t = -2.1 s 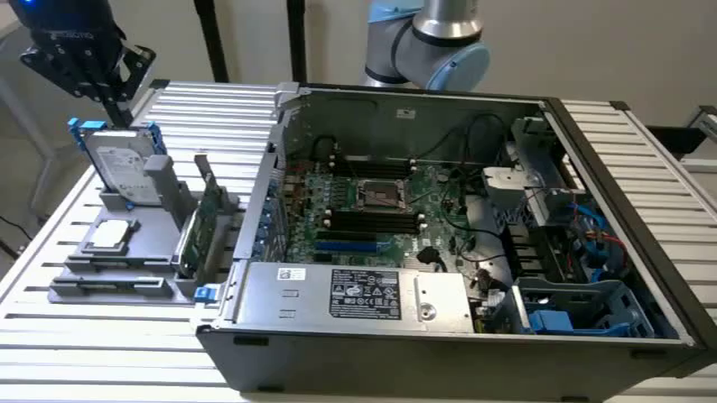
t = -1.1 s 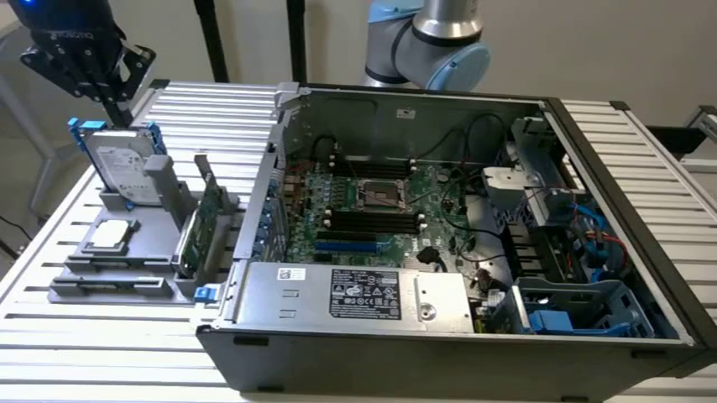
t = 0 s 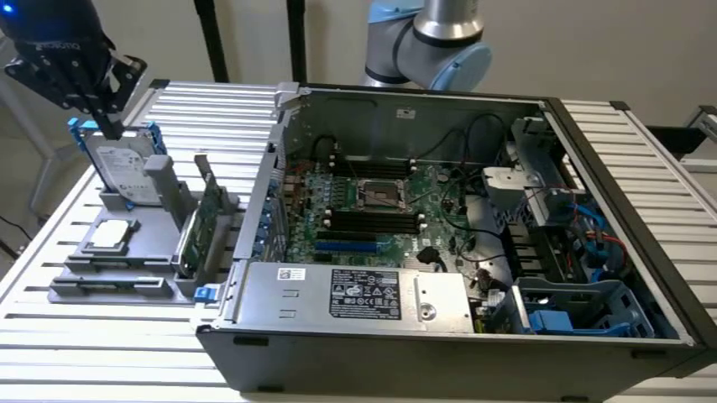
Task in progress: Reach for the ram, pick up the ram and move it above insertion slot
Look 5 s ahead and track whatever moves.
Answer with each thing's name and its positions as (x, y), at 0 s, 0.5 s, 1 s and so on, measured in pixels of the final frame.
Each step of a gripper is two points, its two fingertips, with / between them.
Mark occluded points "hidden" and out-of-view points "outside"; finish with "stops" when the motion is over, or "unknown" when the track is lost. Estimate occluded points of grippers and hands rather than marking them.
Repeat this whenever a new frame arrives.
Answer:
gripper: (125, 132)/(124, 132) (114, 146)/(114, 146) (104, 163)/(103, 163) (92, 179)/(91, 179) (81, 196)/(80, 196) (73, 203)/(73, 203) stops

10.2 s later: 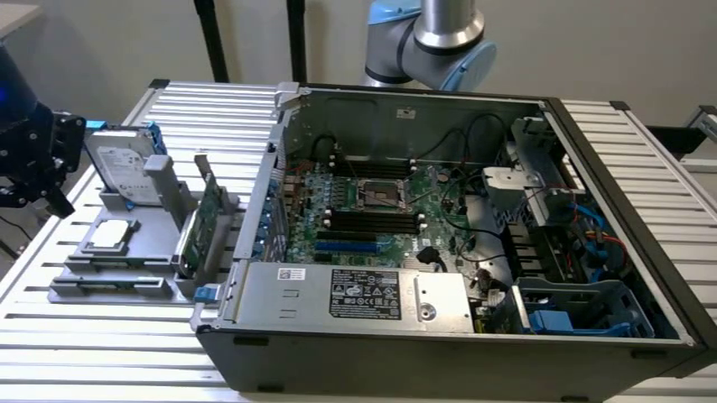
gripper: (71, 215)/(70, 215) (71, 217)/(71, 217) (72, 219)/(71, 219) (72, 221)/(72, 221) (74, 223)/(74, 223) (75, 224)/(75, 224) (77, 221)/(74, 227) (82, 220)/(74, 236) (85, 225)/(78, 241) (88, 231)/(81, 246) (92, 236)/(84, 251)

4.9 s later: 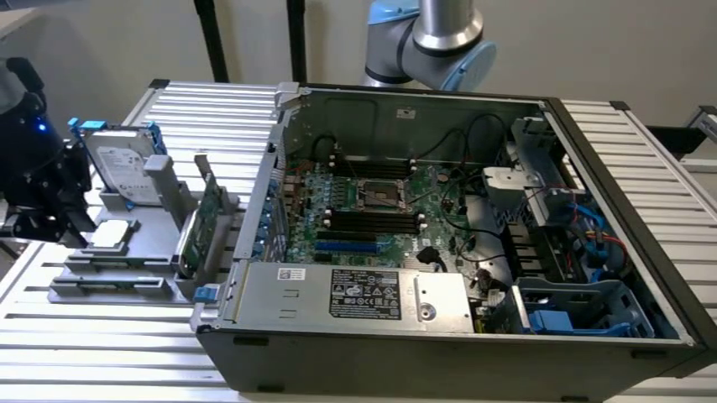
gripper: (91, 235)/(84, 250) (94, 240)/(87, 255) (97, 244)/(90, 260) (100, 249)/(94, 265) (103, 254)/(97, 269) (106, 258)/(99, 273) (108, 263)/(102, 278) (110, 268)/(104, 283) (112, 274)/(106, 289) (114, 278)/(109, 293) (117, 282)/(112, 297)

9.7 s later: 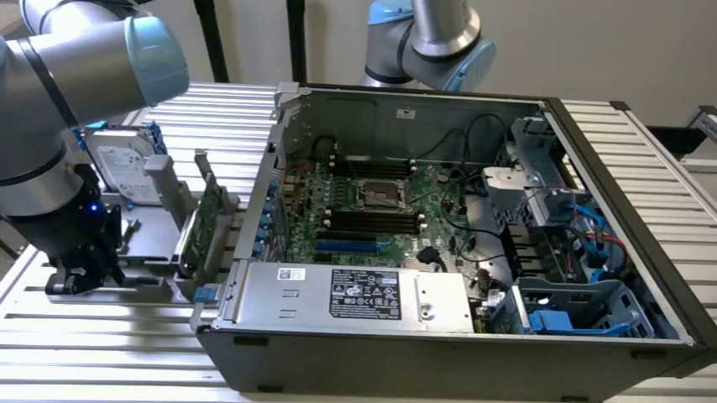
green RAM stick: (106, 283) (100, 275) (92, 266) (84, 257) (86, 245) (89, 232) (94, 220) (107, 210) (121, 200) (135, 190) (149, 180)
gripper: (115, 287)/(114, 289) (111, 280)/(110, 283) (104, 271)/(103, 273) (99, 260)/(98, 263) (101, 248)/(100, 251) (104, 234)/(103, 237) (108, 220)/(107, 223) (116, 205)/(115, 208) (138, 196)/(137, 199) (160, 188)/(159, 191) (183, 180)/(182, 183)

